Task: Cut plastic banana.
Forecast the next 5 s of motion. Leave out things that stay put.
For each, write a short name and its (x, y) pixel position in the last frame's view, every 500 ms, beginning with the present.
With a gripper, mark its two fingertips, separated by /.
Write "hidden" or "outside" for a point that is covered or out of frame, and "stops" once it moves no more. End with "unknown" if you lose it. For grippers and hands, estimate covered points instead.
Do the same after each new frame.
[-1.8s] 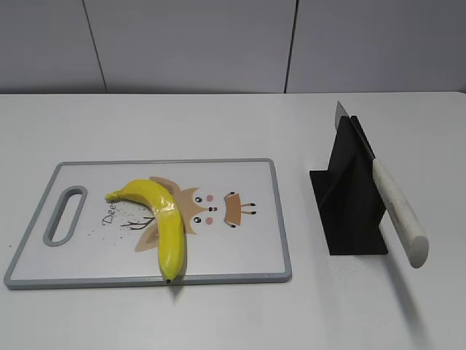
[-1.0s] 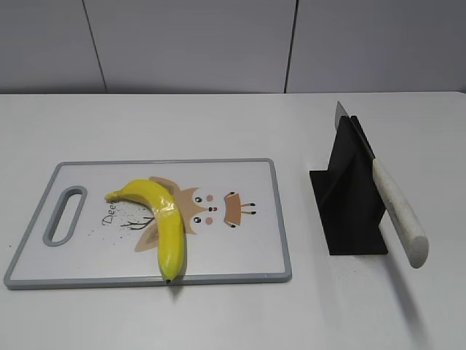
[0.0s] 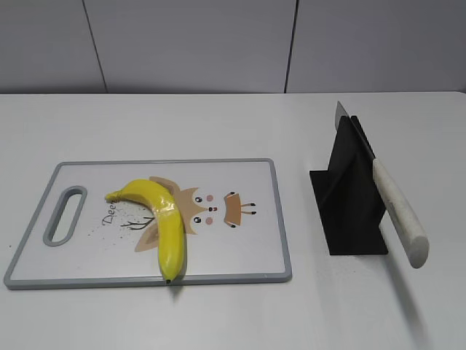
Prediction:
white-handled knife: (380, 179) (380, 179) (380, 179) (380, 179) (380, 179) (380, 179) (381, 181) (388, 176) (386, 137) (381, 89) (376, 41)
robot's right gripper: outside outside outside (465, 187)/outside (381, 205)/(440, 200) (370, 238)/(424, 228) (388, 243)/(406, 240) (391, 228)/(409, 225) (405, 198)/(424, 196) (419, 158)/(439, 156) (385, 78)/(401, 71)

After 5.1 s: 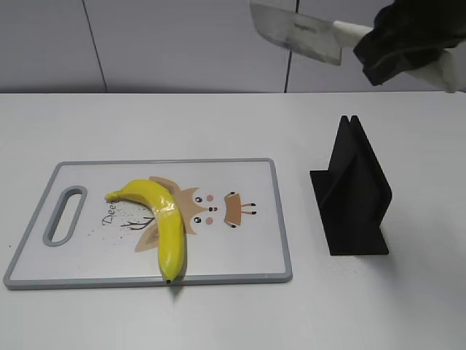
white-handled knife: (352, 42) (258, 102) (186, 151) (185, 161) (185, 172) (185, 177) (186, 159) (186, 141) (183, 126) (193, 123) (229, 92)
robot's left gripper: outside outside (61, 99)/(66, 143) (96, 166)/(94, 200) (100, 176)/(100, 177) (124, 208)/(124, 208) (133, 210)/(133, 210) (109, 156)/(109, 156) (96, 136)/(96, 137) (101, 84)/(113, 134) (9, 54)/(51, 84)
robot's right gripper: (371, 77)/(385, 68) (297, 110)/(300, 98) (245, 151)/(244, 139) (236, 160)/(235, 148) (239, 155)/(237, 144) (248, 199)/(247, 189) (260, 217)/(258, 207) (262, 154)/(260, 142) (258, 140)/(256, 127) (256, 140)/(255, 127) (261, 107)/(268, 97)

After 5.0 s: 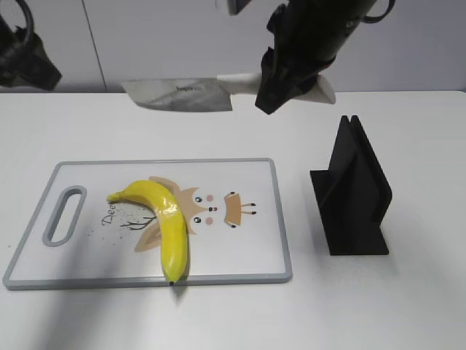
white-handled knife: (229, 92) (266, 114) (322, 104) (388, 109) (411, 133) (404, 139) (393, 136) (386, 141) (388, 144) (391, 146) (395, 148)
robot's left gripper: (9, 54)/(51, 84) outside outside outside stops
robot's right gripper: (261, 107)/(268, 97) (281, 128)/(292, 123) (326, 130)/(342, 128) (402, 121)/(421, 122) (411, 171)/(429, 171) (395, 173)/(413, 174) (387, 170)/(404, 170) (385, 169)/(402, 170) (379, 187)/(396, 187) (388, 170)/(405, 172) (390, 180)/(407, 180)

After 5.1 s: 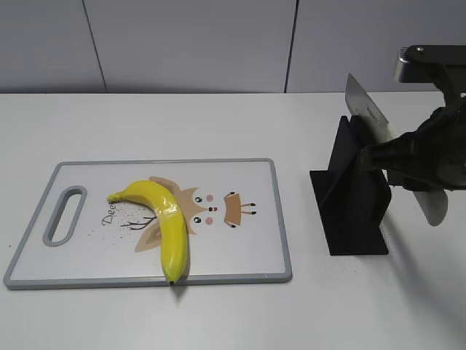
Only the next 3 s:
white-handled knife: (395, 148) (391, 149) (385, 165) (378, 173) stops
robot's right gripper: (392, 177)/(409, 177) (393, 168)/(410, 168) (382, 196)/(399, 196) (360, 203)/(415, 203) (438, 228)/outside outside outside

